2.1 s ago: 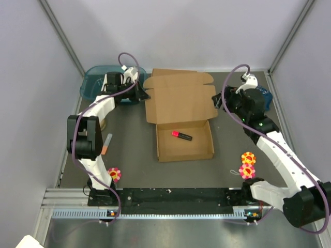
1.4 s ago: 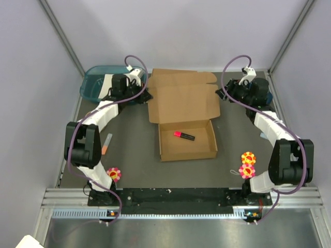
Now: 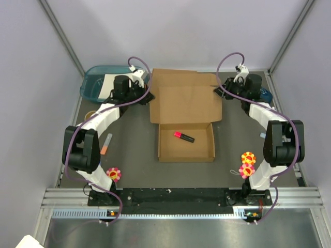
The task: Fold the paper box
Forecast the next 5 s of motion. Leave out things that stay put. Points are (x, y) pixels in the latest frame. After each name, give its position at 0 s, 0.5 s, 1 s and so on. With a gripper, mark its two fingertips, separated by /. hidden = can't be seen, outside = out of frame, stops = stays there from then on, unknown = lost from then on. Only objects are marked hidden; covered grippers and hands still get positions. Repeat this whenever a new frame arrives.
brown cardboard box with flaps: (186, 117) (185, 117) (182, 122) (182, 125) (182, 121) (183, 114) (182, 120) (181, 129) (180, 139) (182, 145) (182, 146)
black marker with red cap: (184, 137) (184, 137) (180, 142) (178, 144) (179, 139) (182, 133) (180, 138) (180, 140) (180, 132) hidden hidden
robot's left gripper: (154, 97)/(154, 97) (154, 98)/(154, 98) (155, 98)/(155, 98) (156, 100)/(156, 100) (155, 98)/(155, 98) (156, 94)/(156, 94) (153, 102)/(153, 102) (152, 115)/(152, 115) (155, 134)/(155, 134) (155, 135)/(155, 135) (155, 139)/(155, 139)
robot's right gripper: (214, 90)/(217, 90) (213, 91)/(213, 91) (214, 97)/(214, 97) (214, 103)/(214, 103) (214, 99)/(214, 99) (212, 89)/(212, 89) (209, 99)/(209, 99) (210, 112)/(210, 112) (207, 135)/(207, 135) (206, 142)/(220, 142) (208, 143)/(225, 143)

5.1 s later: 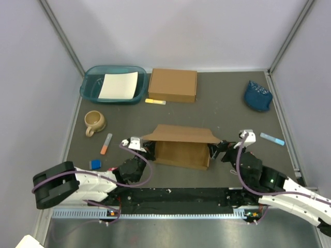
brown cardboard box with flaps: (182, 146) (180, 146) (179, 146) (179, 145) (180, 146) (181, 148) (184, 149) (186, 153) stops
robot's left gripper: (155, 140)/(155, 140) (153, 145)/(153, 145) (153, 148)/(157, 149) (155, 165)/(158, 166) (166, 145)/(170, 148) (151, 131)/(157, 131) (155, 137)/(161, 137) (157, 143)/(162, 143) (159, 144)/(164, 144) (156, 141)/(160, 140) (160, 143)/(164, 142)
robot's right gripper: (209, 143)/(226, 142) (215, 124)/(231, 117) (185, 142)/(193, 138) (179, 140)/(186, 138) (179, 139)/(187, 137) (191, 138)/(207, 136) (200, 149)/(217, 152) (197, 154)/(213, 157) (199, 149)/(215, 152) (208, 136)/(209, 136) (200, 154)/(200, 154)

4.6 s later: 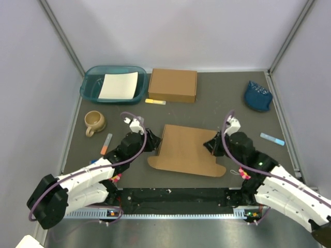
brown cardboard box with flaps: (188, 150) (187, 152) (187, 152) (187, 152) (187, 147) (184, 133) (187, 134) (189, 137) (187, 137) (186, 137) (185, 135)
robot's left gripper: (156, 139)/(161, 138) (160, 142)/(164, 142) (149, 133)/(157, 132) (153, 138)/(163, 137) (162, 139)/(166, 139) (160, 127)/(163, 126) (161, 130)/(167, 129) (161, 134)/(167, 132) (157, 130)/(164, 129) stops
robot's right gripper: (204, 143)/(204, 143) (200, 154)/(200, 154) (203, 148)/(208, 149) (207, 152)/(221, 156) (205, 147)/(213, 149) (201, 129)/(209, 129) (200, 129)/(212, 130) (211, 127)/(226, 130) (205, 137)/(205, 137) (203, 139)/(203, 139) (205, 153)/(205, 153)

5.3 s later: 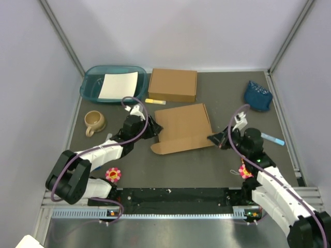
brown cardboard box with flaps: (184, 129) (184, 129) (184, 130) (183, 131) (183, 136) (182, 142) (182, 145) (182, 147) (182, 144) (184, 134) (184, 132)
robot's left gripper: (155, 129)/(162, 127) (153, 125)/(161, 122) (159, 123)/(164, 121) (158, 124)/(162, 122) (156, 131)/(161, 129) (156, 133)/(162, 131) (154, 138)/(161, 136) (151, 147)/(157, 145) (155, 141)/(160, 139) (157, 133)/(162, 130) (158, 132)/(163, 130)
robot's right gripper: (208, 136)/(208, 136) (204, 118)/(216, 121) (200, 115)/(209, 118) (202, 126)/(208, 127) (201, 129)/(207, 131) (200, 134)/(209, 137) (204, 145)/(214, 148) (206, 152)/(213, 154) (205, 143)/(208, 144) (206, 130)/(215, 134) (201, 122)/(201, 122)

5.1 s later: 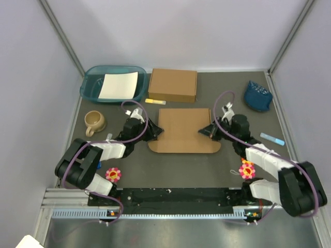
robot's left gripper: (158, 132)/(163, 130) (157, 131)/(162, 129) (157, 131)/(163, 129) (157, 132)/(162, 130) (156, 131)/(162, 129) (157, 131)/(162, 128) (157, 128)/(161, 126) (156, 129)/(161, 127) (152, 130)/(157, 128) (150, 129)/(151, 128) (155, 129)/(156, 129)
robot's right gripper: (199, 130)/(199, 130) (197, 139)/(197, 139) (200, 143)/(200, 143) (203, 132)/(203, 132) (207, 124)/(215, 128) (204, 119)/(212, 122) (204, 127)/(208, 128) (202, 133)/(210, 136) (205, 132)/(214, 135) (215, 137)/(215, 137) (212, 137)/(212, 137)

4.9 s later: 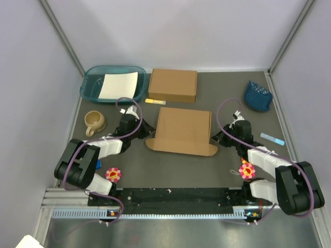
robot's left gripper: (154, 129)/(155, 129) (157, 128)/(157, 128) (156, 128)/(157, 128) (155, 125)/(155, 125) (153, 130)/(154, 130) (153, 130)/(153, 130) (151, 126)/(153, 125) (143, 124)/(146, 123) (129, 125)/(133, 123) (124, 124)/(128, 122) (123, 118)/(127, 115)
robot's right gripper: (213, 137)/(213, 137) (211, 137)/(211, 137) (213, 135)/(213, 135) (215, 135)/(215, 135) (215, 132)/(215, 132) (214, 129)/(214, 129) (214, 127)/(218, 128) (223, 121)/(229, 123) (227, 111)/(236, 111) (219, 117)/(227, 114) (217, 118)/(222, 117)

